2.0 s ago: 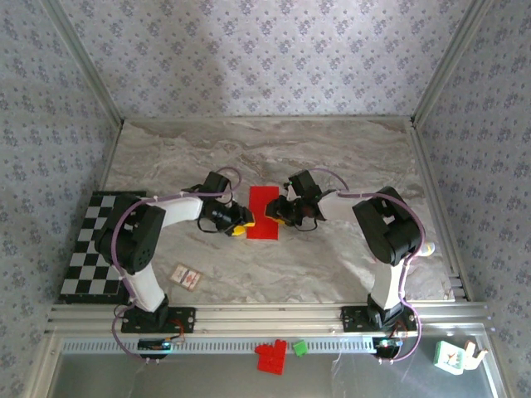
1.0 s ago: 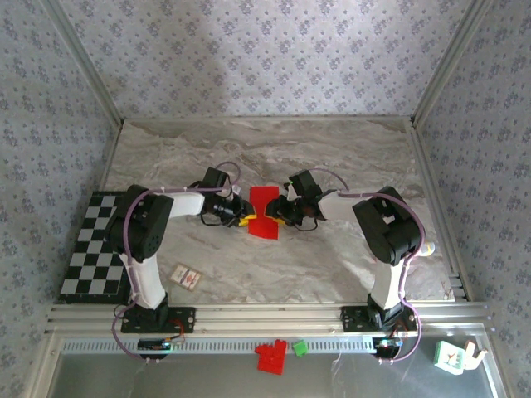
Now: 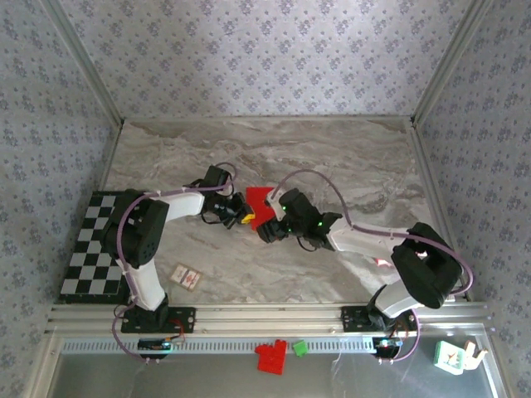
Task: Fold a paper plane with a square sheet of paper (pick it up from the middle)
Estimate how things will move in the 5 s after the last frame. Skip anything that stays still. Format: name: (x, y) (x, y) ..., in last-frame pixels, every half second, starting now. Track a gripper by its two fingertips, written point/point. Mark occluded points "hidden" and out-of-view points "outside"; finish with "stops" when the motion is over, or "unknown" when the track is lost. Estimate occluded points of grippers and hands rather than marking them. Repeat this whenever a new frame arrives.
red sheet of paper: (263, 211) (263, 211) (263, 211) (262, 211) (261, 214) (259, 221) (258, 226) stops
robot's left gripper: (253, 217)/(253, 217) (253, 218)/(254, 218) (254, 219)/(254, 218) (254, 219)/(254, 219) (238, 208)/(243, 200) (250, 204)/(256, 198) (251, 214)/(254, 212) stops
robot's right gripper: (261, 227)/(278, 214) (258, 238)/(272, 218) (259, 229)/(268, 216) (259, 226)/(262, 221) (260, 228)/(261, 227) (256, 240)/(257, 239) (254, 248)/(255, 246) (261, 239)/(262, 238) (266, 235)/(267, 234) stops

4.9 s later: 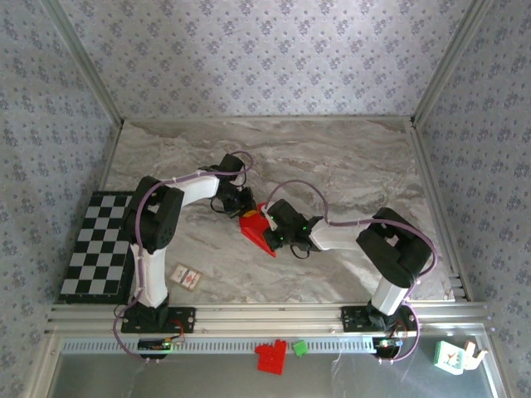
red sheet of paper: (259, 227) (256, 227) (253, 226) (251, 225) stops
robot's left gripper: (253, 214)/(255, 213) (246, 210)/(251, 207) (240, 225)/(244, 220) (247, 233)/(249, 230) (246, 236)/(248, 234) (246, 238)/(247, 236) (244, 241)/(246, 239) stops
robot's right gripper: (267, 235)/(268, 235) (266, 235)/(267, 234) (261, 236)/(263, 236) (259, 236)/(261, 235) (259, 236)/(260, 235) (259, 236)/(260, 235) (259, 236)/(260, 235) (256, 236)/(261, 235) (254, 238)/(259, 237) (253, 249)/(256, 249) (254, 251)/(256, 251)

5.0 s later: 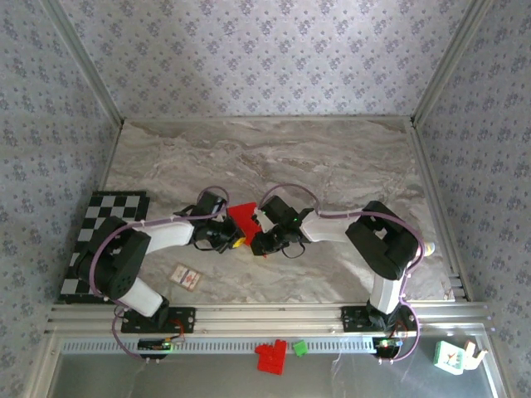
robot's left gripper: (243, 240)/(244, 239) (245, 238)/(247, 236) (243, 240)/(244, 238) (243, 239)/(244, 239) (243, 239)/(244, 239) (243, 240)/(243, 239) (243, 239)/(243, 239) (242, 238)/(244, 237) (249, 238)/(252, 237) (245, 238)/(247, 237) (228, 231)/(230, 230)

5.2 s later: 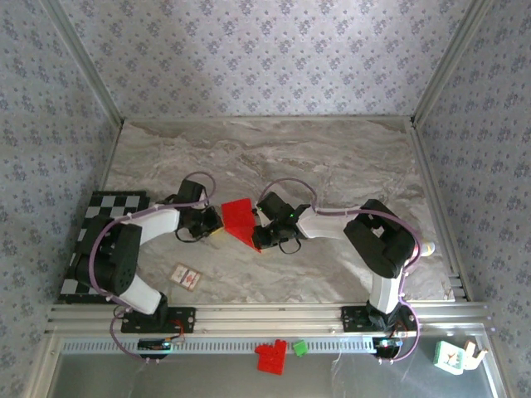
robot's left gripper: (219, 228)/(221, 227) (235, 223)/(237, 222) (235, 229)/(236, 229) (235, 229)/(235, 229) (235, 229)/(235, 229) (238, 226)/(242, 224) (237, 232)/(238, 232) (238, 232)/(238, 232) (238, 230)/(240, 229) (227, 226)/(233, 220) (230, 231)/(236, 225)
robot's right gripper: (258, 244)/(258, 243) (258, 243)/(258, 243) (259, 243)/(260, 243) (248, 235)/(249, 235) (246, 239)/(246, 239) (245, 239)/(245, 239) (246, 239)/(246, 239) (261, 252)/(261, 252) (254, 232)/(257, 231) stops

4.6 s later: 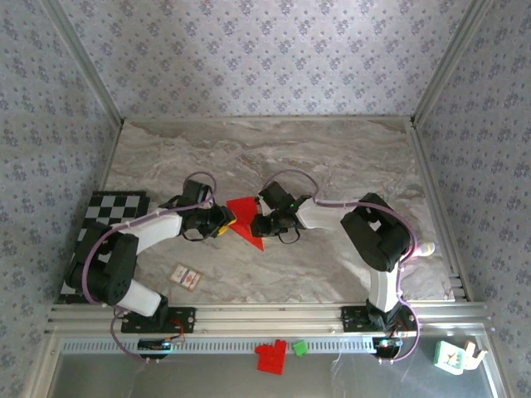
robot's left gripper: (227, 227)/(234, 221) (231, 231)/(237, 225) (236, 227)/(241, 221) (239, 220)/(243, 216) (240, 222)/(243, 220) (236, 219)/(237, 218) (234, 219)/(235, 219) (234, 221)/(235, 221) (235, 220)/(235, 220) (224, 217)/(227, 212) (217, 230)/(219, 226)
robot's right gripper: (254, 232)/(259, 232) (254, 231)/(258, 230) (255, 231)/(259, 231) (256, 231)/(259, 231) (256, 231)/(259, 231) (253, 218)/(262, 216) (248, 236)/(259, 230) (246, 234)/(253, 230) stops

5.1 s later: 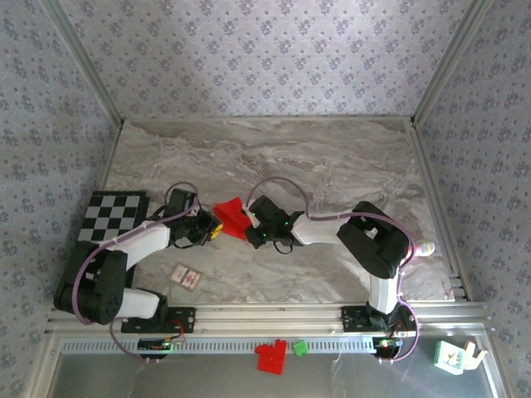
robot's left gripper: (219, 230)/(221, 226) (229, 231)/(233, 225) (230, 229)/(236, 222) (231, 230)/(239, 222) (232, 229)/(241, 221) (231, 229)/(240, 221) (232, 229)/(241, 221) (232, 229)/(241, 221) (232, 229)/(241, 221) (231, 218)/(240, 211) (240, 221)/(242, 219)

